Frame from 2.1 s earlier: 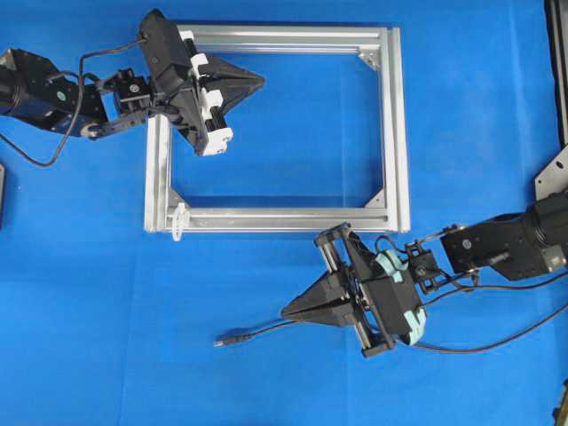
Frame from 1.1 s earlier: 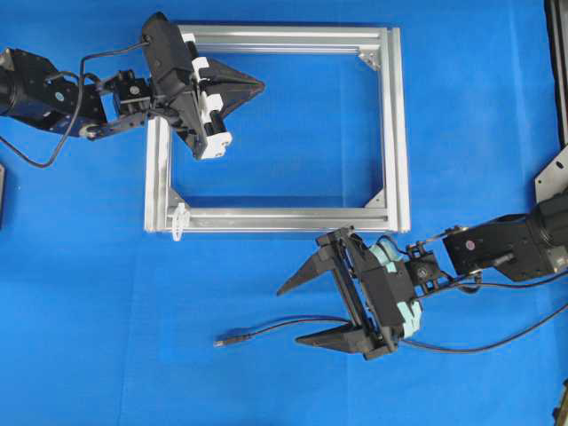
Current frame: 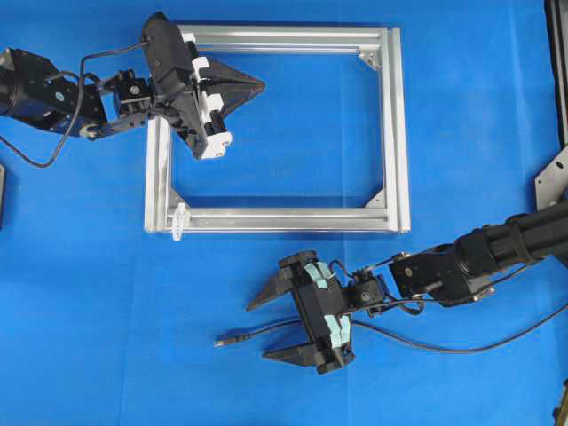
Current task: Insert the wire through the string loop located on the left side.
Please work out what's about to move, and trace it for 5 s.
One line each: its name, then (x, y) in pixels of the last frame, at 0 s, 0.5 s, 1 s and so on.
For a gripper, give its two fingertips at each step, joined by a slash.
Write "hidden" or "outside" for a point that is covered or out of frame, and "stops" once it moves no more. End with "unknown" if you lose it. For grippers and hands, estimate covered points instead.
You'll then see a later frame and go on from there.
black wire with USB plug: (397, 338) (397, 335) (396, 335) (394, 330) (394, 329) (395, 330) (395, 330) (395, 325) (393, 298) (390, 265) (380, 267)
robot's right gripper: (264, 364)/(249, 309) (256, 337)/(254, 327) (257, 333)/(257, 330) (258, 334)/(257, 332) (260, 337)/(259, 335) (261, 337)/(260, 334) (261, 338)/(261, 335) (264, 336)/(263, 333) (268, 273)/(267, 271) (269, 224)/(269, 221) (245, 226)/(245, 224)

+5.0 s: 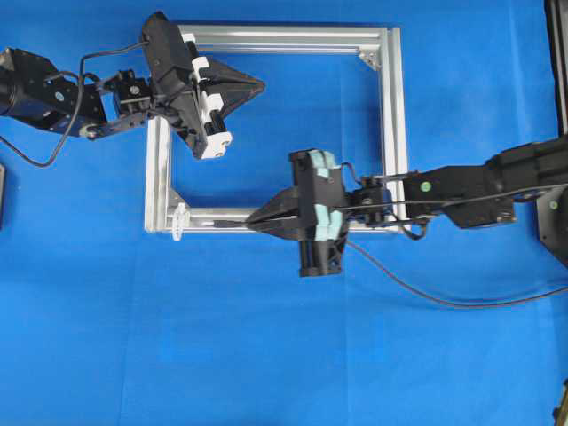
black wire with USB plug: (380, 267) (371, 271) (371, 270) (371, 270) (371, 270) (367, 270) (351, 270) stops
robot's left gripper: (257, 90)/(258, 94) (257, 90)/(258, 94) (257, 90)/(258, 94) (257, 90)/(258, 94) (257, 90)/(258, 94) (257, 90)/(258, 94) (257, 91)/(259, 95) (258, 91)/(259, 94) (205, 101)/(207, 105) (130, 118)/(131, 122) (119, 169)/(119, 173)
robot's right gripper: (246, 226)/(246, 223) (230, 226)/(230, 224) (230, 224)/(230, 221) (230, 224)/(230, 221) (230, 224)/(230, 221) (224, 226)/(224, 223) (185, 224)/(185, 222) stops

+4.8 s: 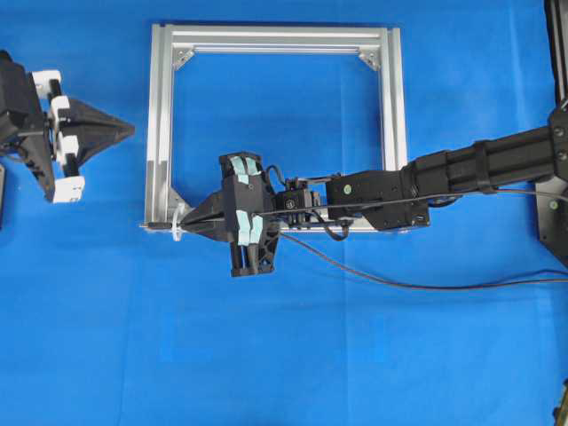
black wire with USB plug: (349, 269) (349, 269) (349, 269) (349, 269) (349, 269) (349, 269) (349, 269) (349, 268) (349, 268) (340, 267) (324, 265)
robot's left gripper: (122, 134)/(123, 137) (107, 212)/(106, 217) (106, 214)/(105, 219) (112, 186)/(99, 248) (149, 197)/(138, 257) (161, 203)/(151, 260) (161, 204)/(151, 260) (157, 219)/(156, 227) (156, 218)/(155, 226) (155, 217)/(154, 225) (99, 212)/(97, 220)
robot's right gripper: (183, 223)/(184, 221) (183, 224)/(183, 221) (183, 223)/(183, 220) (183, 223)/(183, 220) (183, 223)/(183, 221) (183, 223)/(183, 220) (183, 223)/(183, 220) (183, 222)/(183, 220) (182, 242)/(183, 203) (194, 253)/(196, 196) (198, 254)/(199, 197)

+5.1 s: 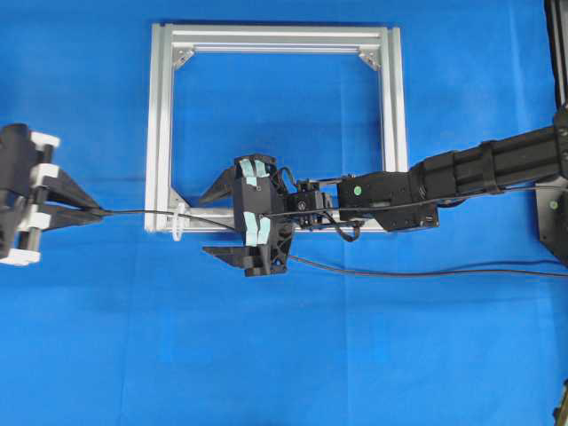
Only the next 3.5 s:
black wire with USB plug: (318, 264) (315, 263) (312, 261) (330, 263) stops
robot's left gripper: (89, 210)/(88, 219) (78, 208)/(76, 216) (78, 207)/(76, 216) (83, 183)/(74, 235) (80, 179)/(70, 232) (74, 169)/(62, 226) stops
robot's right gripper: (199, 254)/(200, 197) (198, 254)/(199, 196) (197, 254)/(198, 196) (197, 254)/(198, 196) (187, 247)/(188, 185) (186, 237)/(187, 170) stops

